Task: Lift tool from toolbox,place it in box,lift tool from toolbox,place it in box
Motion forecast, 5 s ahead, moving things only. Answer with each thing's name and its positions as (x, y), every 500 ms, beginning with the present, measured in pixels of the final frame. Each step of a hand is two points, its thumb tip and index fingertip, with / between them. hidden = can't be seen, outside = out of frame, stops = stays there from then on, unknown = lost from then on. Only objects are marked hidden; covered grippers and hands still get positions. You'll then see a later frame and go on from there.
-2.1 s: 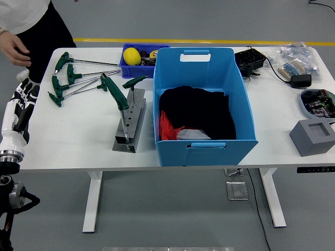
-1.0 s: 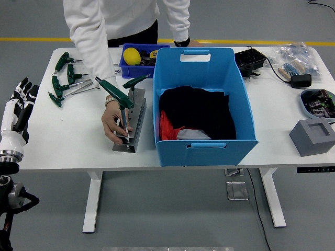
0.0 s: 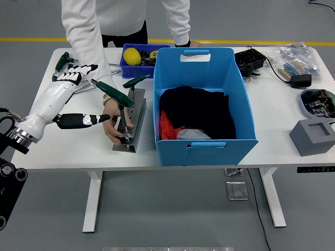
white and black robot hand: (109, 117)/(97, 66) (132, 123)/(144, 70) (130, 118)/(150, 72) (129, 119)/(144, 88) (128, 120)/(139, 95) (129, 117)/(132, 96) (132, 118)/(130, 98) (132, 119)/(129, 99) (132, 120)/(127, 98) (134, 119)/(126, 97) (134, 118)/(125, 96)

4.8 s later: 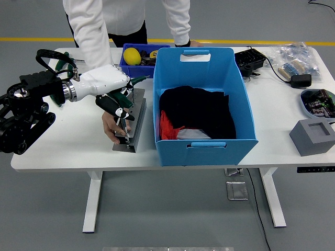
large green T-handle hex key: (119, 106) (119, 106) (118, 106) (118, 105) (118, 105) (121, 104) (125, 104) (124, 104) (123, 104) (124, 103) (128, 101)
white and black robot hand: (134, 119)/(126, 96) (135, 117)/(125, 96) (135, 117)/(124, 96) (136, 116)/(122, 95) (135, 115)/(121, 94) (135, 113)/(121, 92) (138, 112)/(128, 92) (136, 112)/(125, 92) (135, 111)/(123, 91) (136, 109)/(121, 90) (136, 105)/(123, 88)
human hand on the left: (130, 130)/(126, 134) (130, 129)/(126, 134) (129, 129)/(125, 134) (130, 130)/(125, 134) (130, 129)/(125, 134) (129, 126)/(128, 133) (127, 124)/(129, 131) (127, 124)/(128, 132) (127, 124)/(128, 132) (126, 124)/(127, 132) (131, 120)/(128, 132)

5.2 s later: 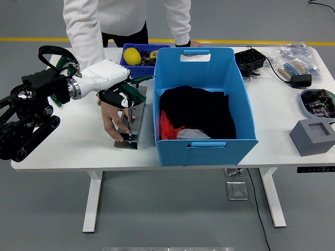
large green T-handle hex key: (129, 101) (135, 97) (141, 82) (154, 66) (184, 63) (213, 80) (212, 98) (189, 121) (176, 133) stops
small green T-handle hex key: (139, 86) (141, 88) (140, 87) (140, 87) (139, 87) (137, 87) (135, 88) (132, 88) stops
grey metal tool stand: (131, 118) (136, 119) (138, 119) (137, 119) (136, 120) (136, 120) (136, 120) (132, 121) stops
white and black robot hand: (136, 104)/(125, 87) (142, 99)/(131, 83) (147, 83)/(136, 62) (160, 67)/(148, 44) (190, 63)/(179, 39) (219, 81)/(211, 57) (215, 100)/(217, 80) (210, 91)/(210, 77) (212, 85)/(212, 72) (189, 78)/(187, 66) (148, 65)/(142, 56)
human hand on the left: (135, 118)/(129, 132) (133, 121)/(127, 130) (139, 120)/(131, 131) (137, 109)/(131, 119) (138, 95)/(137, 102) (137, 98)/(137, 103) (139, 99)/(136, 103) (138, 101)/(134, 104) stops

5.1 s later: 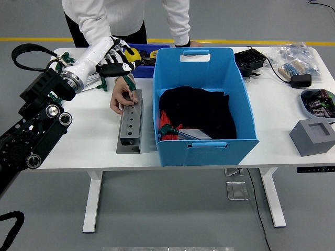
small green T-handle hex key: (130, 88) (130, 88) (130, 89) (130, 89) (131, 89) (132, 89) (132, 89) (133, 88) (140, 76) (166, 51) (198, 61)
white and black robot hand: (140, 62)/(133, 54) (102, 74)/(104, 88) (114, 80)/(122, 90) (120, 77)/(131, 89) (120, 76)/(129, 89) (124, 76)/(132, 88) (126, 75)/(132, 88) (128, 70)/(136, 85) (131, 57)/(145, 71) (155, 27)/(173, 43) (200, 36)/(207, 47)
human hand on the left: (137, 102)/(133, 104) (137, 102)/(133, 104) (137, 102)/(133, 104) (137, 102)/(133, 104) (136, 101)/(133, 104) (135, 100)/(133, 104) (135, 100)/(133, 104) (136, 101)/(133, 105) (139, 101)/(135, 105) (119, 83)/(115, 89) (150, 49)/(146, 54)
human hand on the right: (189, 49)/(202, 49) (189, 49)/(202, 49) (189, 49)/(202, 49) (189, 49)/(202, 49) (189, 49)/(202, 49) (189, 49)/(202, 49) (189, 49)/(202, 49) (189, 49)/(202, 49) (189, 49)/(202, 49) (189, 49)/(202, 49) (180, 43)/(187, 46)

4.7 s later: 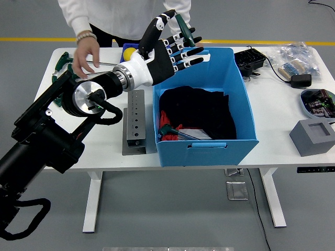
small green T-handle hex key: (184, 40) (207, 75) (180, 94) (207, 124) (220, 137) stops
white and black robot hand: (175, 11)/(195, 29) (217, 52)/(215, 59) (195, 83)/(188, 90) (209, 82)/(201, 67) (232, 87)/(226, 50) (204, 73)/(199, 32) (142, 65)/(133, 25) (100, 71)/(96, 50) (55, 68)/(62, 68) (51, 67)/(61, 71) (57, 64)/(66, 69)
human hand on the left: (97, 66)/(94, 72) (185, 38)/(181, 42) (92, 19)/(90, 24) outside outside outside outside outside outside outside outside
human hand on the right: (189, 49)/(201, 49) (173, 40)/(178, 44) (76, 25)/(83, 29) outside outside outside outside outside outside outside outside

